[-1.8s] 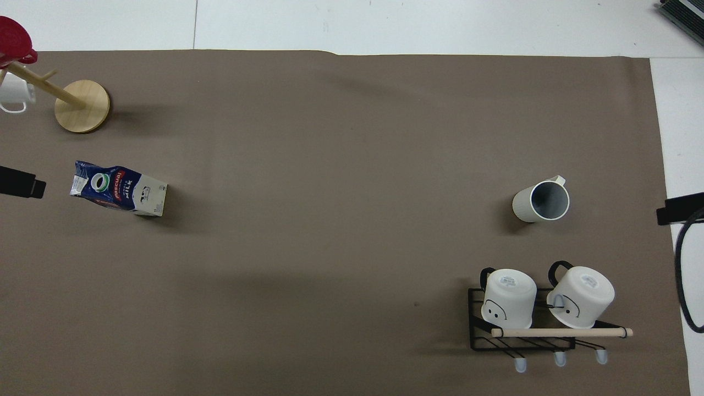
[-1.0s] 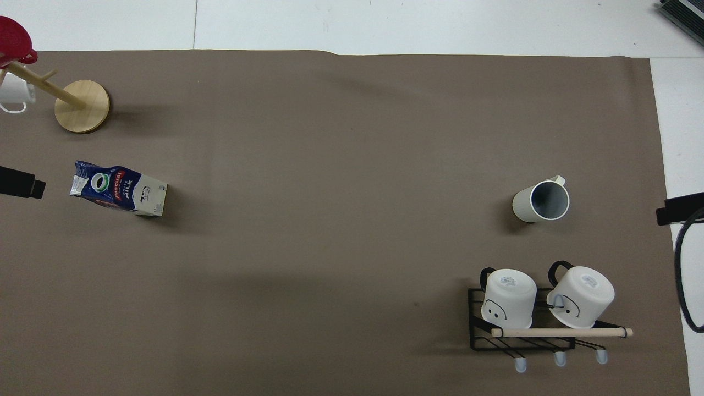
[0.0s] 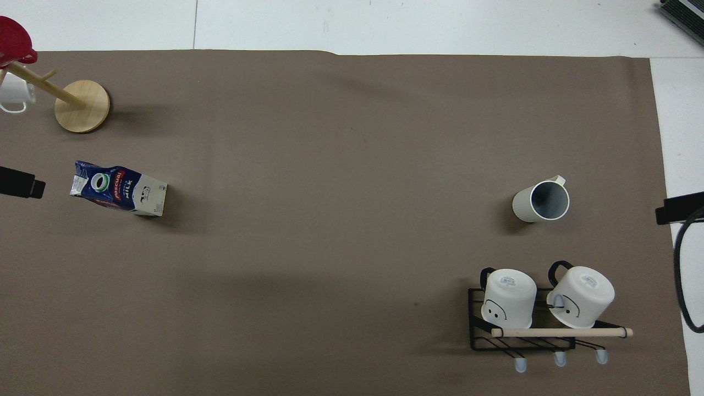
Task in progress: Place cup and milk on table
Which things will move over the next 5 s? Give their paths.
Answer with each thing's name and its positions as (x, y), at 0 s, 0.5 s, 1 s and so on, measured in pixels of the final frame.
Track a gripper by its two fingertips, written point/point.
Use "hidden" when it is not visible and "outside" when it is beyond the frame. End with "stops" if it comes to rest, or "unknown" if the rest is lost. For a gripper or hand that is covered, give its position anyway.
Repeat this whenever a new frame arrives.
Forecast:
white mug with grey inside: (541, 201) (541, 201) (541, 201) (541, 201) (541, 201) (541, 201) (540, 200) (527, 193) (495, 181) hidden hidden
robot's right gripper: outside/(663, 215) (660, 199)/(601, 200) (589, 195)/(541, 199) (561, 198)/(518, 201) (546, 199)/(506, 203) (541, 202)/(505, 205) (523, 204)/(518, 204) (511, 189)/(509, 189) (483, 175)/(481, 175) (430, 182)/(428, 182) (365, 207)/(363, 207)

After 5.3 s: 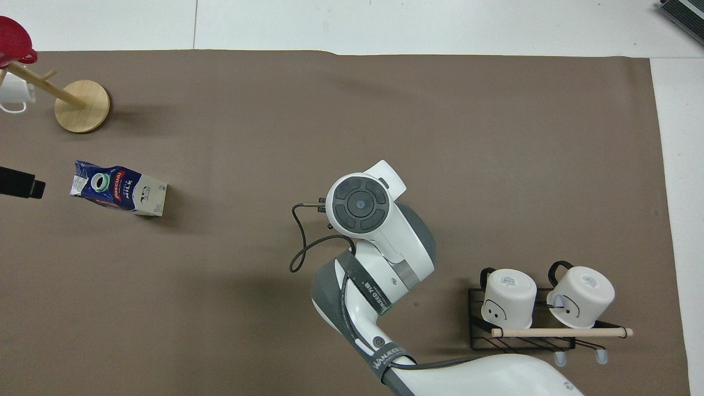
blue and white milk carton: (120, 189) (120, 189) (120, 189) (120, 189) (120, 189) (120, 189) (120, 189) (120, 189) (135, 188) (183, 191) (244, 201)
robot's left gripper: (30, 188)/outside (23, 188)/outside (23, 187)/outside (13, 185)/outside (36, 177)/outside (65, 172)/(7, 166) (102, 179)/(52, 174) (111, 183)/(71, 179) (111, 180)/(89, 177) (178, 182)/(156, 180) (239, 197)/(217, 197)
robot's right gripper: (351, 209)/(350, 209) (350, 210)/(348, 210) (365, 209)/(337, 207) (419, 200)/(372, 194) (515, 179)/(463, 172) (623, 189)/(564, 182) (685, 200)/(627, 190) outside/(657, 187) outside/(648, 187) outside/(661, 194) outside/(660, 195)

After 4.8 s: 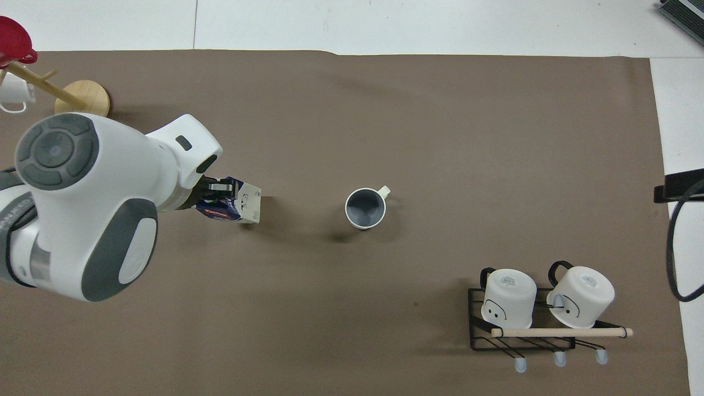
blue and white milk carton: (228, 200) (274, 202) (311, 204) (317, 205) stops
robot's left gripper: (222, 192)/(200, 191) (276, 201)/(254, 203) (311, 195)/(291, 197) (320, 199)/(297, 201) (332, 197)/(286, 202) (302, 199)/(249, 204) (229, 190)/(171, 190) (120, 196)/(57, 188) (69, 187)/outside (55, 177)/outside (56, 178)/outside

